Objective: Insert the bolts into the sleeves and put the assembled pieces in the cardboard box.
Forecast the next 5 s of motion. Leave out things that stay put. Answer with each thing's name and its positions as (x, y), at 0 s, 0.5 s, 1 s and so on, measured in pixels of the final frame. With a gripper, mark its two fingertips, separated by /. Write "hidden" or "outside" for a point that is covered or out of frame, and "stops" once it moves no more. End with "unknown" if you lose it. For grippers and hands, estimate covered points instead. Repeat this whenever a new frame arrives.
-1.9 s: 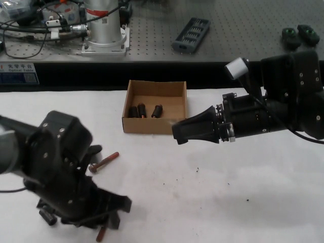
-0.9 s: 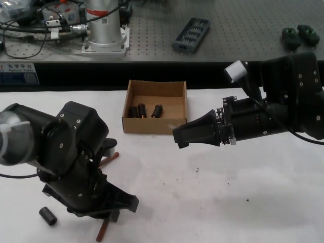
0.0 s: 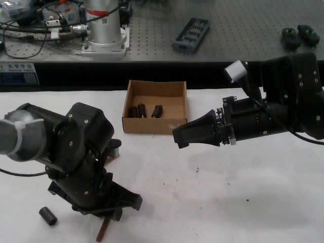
rusty bolt: (107, 222) (107, 222) (109, 178) (112, 134) (114, 90) (122, 126) (125, 122) (129, 123) (133, 124) (136, 126) (136, 131)
black sleeve: (181, 138) (181, 138) (171, 146) (161, 153) (151, 161) (152, 161) (153, 168) stops
robot's left gripper: (101, 227)/(115, 229) (97, 228)/(111, 231) (112, 230)/(116, 231) (95, 126)/(98, 124) (112, 100)/(114, 98) (120, 134)/(121, 132) (122, 130)/(123, 128) (136, 134)/(137, 133) (134, 131)/(135, 130) (134, 134)/(135, 133) (134, 139)/(136, 139)
robot's right gripper: (178, 135)/(179, 135) (178, 135)/(179, 135) (178, 136)/(179, 135) (171, 141)/(172, 140) (147, 158)/(149, 156) (147, 159)/(148, 156) (149, 166)/(149, 163) stops

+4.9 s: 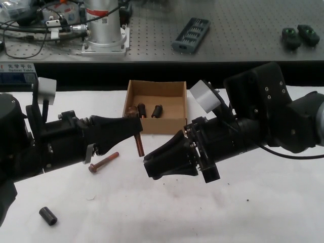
rusty bolt: (137, 132) (135, 128) (141, 123) (140, 111) (136, 116) (134, 120) (135, 127) (137, 133) stops
black sleeve: (153, 169) (153, 170) (153, 170) (156, 179) (154, 173) (153, 168) (153, 168) (153, 168) (152, 169) (151, 171) (149, 172)
robot's left gripper: (134, 139)/(136, 138) (133, 134)/(134, 133) (138, 130)/(140, 129) (137, 118)/(139, 117) (132, 132)/(133, 131) (128, 124)/(129, 123) (127, 122)/(128, 121) (135, 139)/(136, 139) (136, 145)/(137, 145) (136, 145)/(137, 145) (134, 143)/(136, 142)
robot's right gripper: (149, 167)/(149, 164) (149, 168)/(149, 165) (149, 168)/(148, 165) (152, 177)/(152, 174) (149, 166)/(149, 163) (149, 166)/(149, 163) (149, 166)/(149, 163) (149, 166)/(149, 163) (145, 169)/(145, 166) stops

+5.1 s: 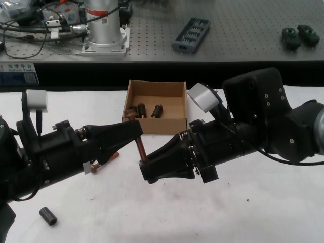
rusty bolt: (138, 136) (137, 136) (137, 137) (139, 138) (143, 138) (151, 126) (144, 83) (152, 91) (161, 103) (168, 116) (174, 118)
black sleeve: (149, 173) (147, 164) (145, 156) (146, 152) (149, 150) (150, 123) (143, 79) (151, 87) (161, 100) (170, 115) (176, 117)
bolt with black sleeve: (157, 112) (157, 112) (157, 112) (157, 112) (157, 112) (157, 112) (157, 112) (157, 112) (154, 112) (150, 112) hidden
robot's left gripper: (134, 142)/(136, 142) (134, 148)/(136, 148) (135, 145)/(137, 145) (137, 147)/(138, 147) (139, 151)/(141, 153) (132, 152)/(141, 156) (110, 154)/(122, 154) (90, 170)/(103, 171) (74, 153)/(85, 155) (74, 153)/(84, 155) (46, 127)/(57, 131)
robot's right gripper: (144, 170)/(144, 168) (142, 165)/(142, 162) (139, 153)/(139, 151) (143, 146)/(143, 144) (147, 140)/(147, 138) (145, 110)/(146, 108) (139, 73)/(142, 73) (150, 84)/(154, 84) (152, 85)/(166, 87) (133, 100)/(146, 101) (105, 132)/(121, 135)

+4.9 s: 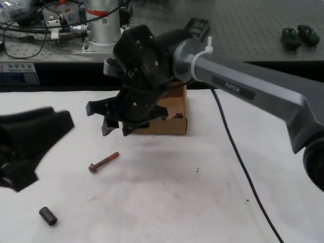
rusty bolt: (104, 162) (104, 162) (104, 162) (101, 160) (100, 158) (101, 155) stops
robot's left gripper: (57, 135)/(68, 138) (8, 136)/(20, 140) outside outside outside outside outside (11, 160)/(35, 165) (80, 150)/(98, 156) (92, 147)/(108, 153) (98, 140)/(113, 146)
robot's right gripper: (107, 130)/(124, 131) (101, 136)/(115, 142) (94, 153)/(107, 161) (88, 165)/(100, 172) (90, 151)/(100, 159) (102, 152)/(102, 153) (116, 175)/(116, 175) (146, 94)/(146, 94) (172, 98)/(172, 98) (193, 159)/(193, 159) (201, 137)/(201, 137)

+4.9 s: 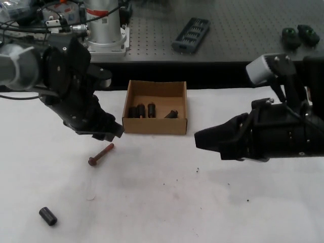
rusty bolt: (101, 154) (101, 154) (103, 160) (111, 179) (141, 196) (176, 205) (184, 212) stops
robot's left gripper: (97, 139)/(112, 145) (99, 158)/(113, 163) (101, 170)/(104, 171) (112, 180)/(115, 182) (136, 201)/(135, 205) (173, 202)/(171, 208) (157, 174)/(166, 192) (78, 137)/(98, 132) (47, 151)/(65, 141) (50, 148)/(67, 133) (43, 143)/(60, 130)
robot's right gripper: (201, 137)/(201, 137) (202, 142)/(202, 142) (202, 142)/(202, 142) (202, 142)/(202, 142) (202, 142)/(202, 142) (202, 142)/(202, 142) (223, 161)/(223, 161) (208, 178)/(215, 169) (182, 194)/(190, 180) (177, 218)/(182, 202) (178, 226)/(183, 211)

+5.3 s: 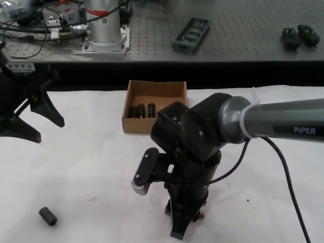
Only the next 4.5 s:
rusty bolt: (184, 212) (189, 190) (193, 167) (198, 143) (197, 130) (196, 117) (195, 114) (194, 101) (187, 74) (168, 73)
black sleeve: (48, 216) (48, 216) (48, 216) (48, 216) (48, 216) (48, 216) (50, 214) (63, 186) (94, 135) (129, 131)
robot's left gripper: (43, 143)/(60, 130) (39, 168)/(58, 156) (51, 240)/(72, 226) (36, 215)/(55, 197) (26, 236)/(45, 220) (33, 236)/(51, 221) (39, 239)/(54, 225) (60, 213)/(68, 207) (100, 118)/(104, 117) (125, 141)/(129, 147)
robot's right gripper: (178, 225)/(182, 211) (180, 214)/(182, 211) (193, 107)/(195, 105) (193, 138)/(196, 136) (192, 112)/(195, 111) (192, 112)/(195, 111) (191, 111)/(194, 110) (183, 102)/(185, 101) (179, 64)/(181, 65) (164, 63)/(164, 64)

